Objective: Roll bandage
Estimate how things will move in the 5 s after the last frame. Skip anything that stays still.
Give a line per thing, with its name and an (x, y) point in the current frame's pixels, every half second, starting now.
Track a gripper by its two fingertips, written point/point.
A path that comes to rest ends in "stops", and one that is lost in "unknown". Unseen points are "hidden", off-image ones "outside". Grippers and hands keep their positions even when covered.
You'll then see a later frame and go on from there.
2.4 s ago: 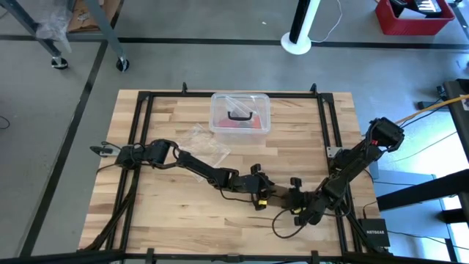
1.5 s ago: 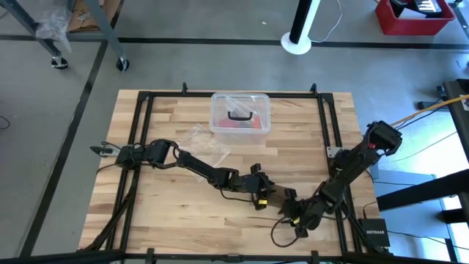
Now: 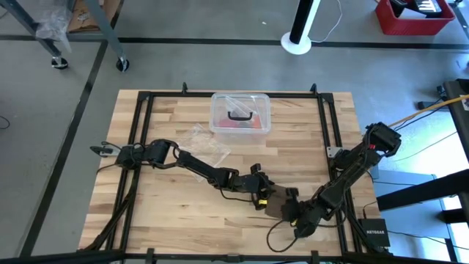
brown bandage: (278, 202) (279, 203) (281, 206) (281, 210) (282, 210) (283, 217) (284, 223) (285, 229) stops
robot's left gripper: (274, 183)/(275, 190) (275, 184)/(276, 191) (279, 189)/(279, 197) (275, 195)/(276, 202) (275, 204)/(275, 211) (277, 201)/(277, 208) (275, 215)/(274, 222) (264, 204)/(264, 212) (225, 168)/(228, 175) (218, 158)/(222, 163) (220, 164)/(220, 164)
robot's right gripper: (282, 221)/(280, 212) (284, 193)/(284, 185) (287, 204)/(286, 196) (285, 210)/(283, 202) (284, 210)/(283, 202) (290, 226)/(288, 218) (289, 225)/(287, 217) (291, 233)/(287, 219) (293, 226)/(289, 213) (291, 218)/(288, 204) (291, 214)/(288, 201)

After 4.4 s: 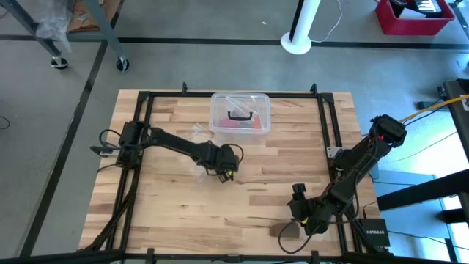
clear plastic bag: (201, 151) (202, 153) (207, 166) (231, 182) (235, 185) (235, 184) (235, 183) (236, 183) (237, 182) (241, 181) (245, 181)
robot's left gripper: (219, 159)/(222, 164) (219, 161)/(221, 164) (225, 180)/(225, 180) (237, 202)/(237, 202) (242, 203)/(242, 203) (242, 203)/(242, 203) (259, 193)/(260, 202) (261, 192)/(262, 199) (261, 195)/(262, 197) (253, 199)/(253, 200) (248, 203)/(248, 204)
robot's right gripper: (291, 219)/(287, 205) (291, 214)/(288, 201) (290, 215)/(287, 202) (274, 209)/(273, 196) (260, 207)/(258, 196) (255, 196)/(255, 196) (258, 196)/(258, 195) (259, 195)/(259, 195) (258, 195)/(258, 195) (262, 193)/(262, 193) (267, 194)/(267, 194)

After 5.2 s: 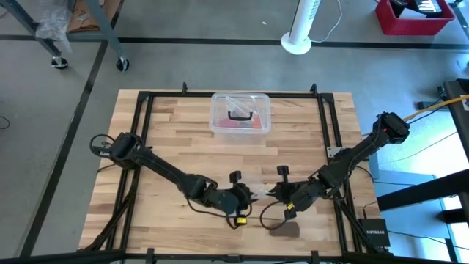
clear plastic bag: (245, 180) (245, 179) (245, 178) (245, 178) (246, 178) (249, 177) (251, 176) (253, 175) (252, 174) (249, 173) (247, 172)
robot's left gripper: (256, 198)/(257, 200) (247, 191)/(249, 201) (267, 187)/(268, 198) (268, 189)/(268, 194) (267, 191)/(267, 193) (260, 198)/(260, 200) (245, 200)/(245, 202) (231, 199)/(231, 201) (233, 199)/(234, 206) (245, 188)/(247, 198) (245, 187)/(247, 196)

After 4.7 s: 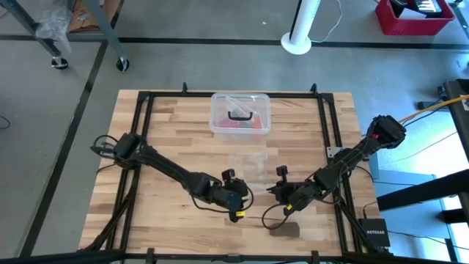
robot's left gripper: (245, 190)/(247, 200) (245, 186)/(247, 196) (245, 188)/(247, 198) (248, 192)/(249, 202) (246, 188)/(248, 198) (248, 187)/(250, 195) (247, 189)/(247, 190) (247, 188)/(247, 188) (253, 188)/(253, 188) (254, 189)/(254, 189) (249, 180)/(249, 180)
robot's right gripper: (267, 190)/(267, 190) (266, 190)/(266, 190) (266, 190)/(266, 190) (266, 190)/(266, 190) (266, 190)/(266, 190) (266, 190)/(266, 190) (266, 191)/(266, 191) (277, 188)/(276, 180) (258, 202)/(256, 193) (259, 196)/(257, 187) (258, 206)/(256, 199)

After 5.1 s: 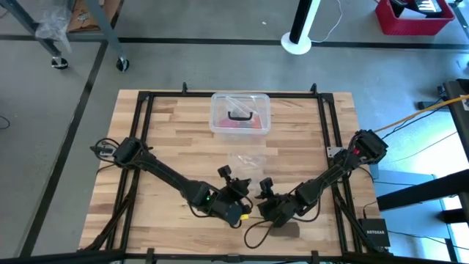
brown bandage: (284, 230) (284, 230) (284, 230) (284, 231) (284, 231) (280, 223) (266, 201) (258, 190) (258, 190) (263, 197) (267, 201)
clear plastic bag: (246, 173) (246, 175) (246, 179) (245, 183) (246, 182) (246, 179) (244, 172) (249, 173) (251, 176) (263, 188) (272, 197)
robot's left gripper: (250, 181)/(250, 181) (250, 182)/(250, 182) (249, 184)/(249, 184) (248, 190)/(248, 190) (248, 190)/(248, 190) (251, 188)/(252, 188) (253, 188)/(253, 188) (260, 194)/(260, 194) (265, 200)/(265, 200) (266, 201)/(266, 201) (269, 202)/(269, 202)
robot's right gripper: (257, 205)/(255, 198) (261, 210)/(258, 197) (292, 241)/(287, 225) (293, 238)/(291, 222) (290, 232)/(289, 227) (287, 224)/(287, 221) (270, 202)/(270, 199) (266, 197)/(267, 195) (260, 192)/(263, 186) (273, 220)/(272, 205) (291, 212)/(286, 196)

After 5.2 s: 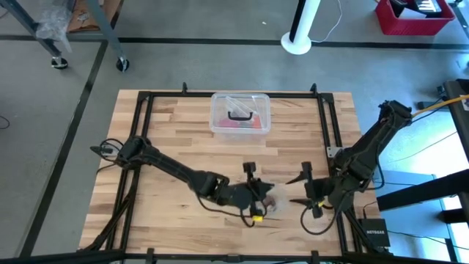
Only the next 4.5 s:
brown bandage: (268, 199) (269, 181) (270, 175) (270, 176) (270, 177) (270, 177) (272, 178) stops
clear plastic bag: (272, 197) (272, 179) (272, 174) (273, 173) (273, 174) (273, 174) (277, 178) (280, 180) stops
robot's left gripper: (273, 187)/(273, 187) (275, 164)/(275, 164) (277, 159)/(277, 159) (276, 161)/(276, 161) (276, 161)/(276, 162) (276, 162)/(276, 162) (272, 166)/(272, 166) (257, 165)/(258, 174) (244, 167)/(245, 174) (248, 170)/(248, 173)
robot's right gripper: (290, 201)/(286, 185) (291, 182)/(291, 168) (287, 178)/(288, 171) (293, 183)/(293, 174) (288, 180)/(289, 172) (287, 176)/(287, 175) (290, 176)/(290, 176) stops

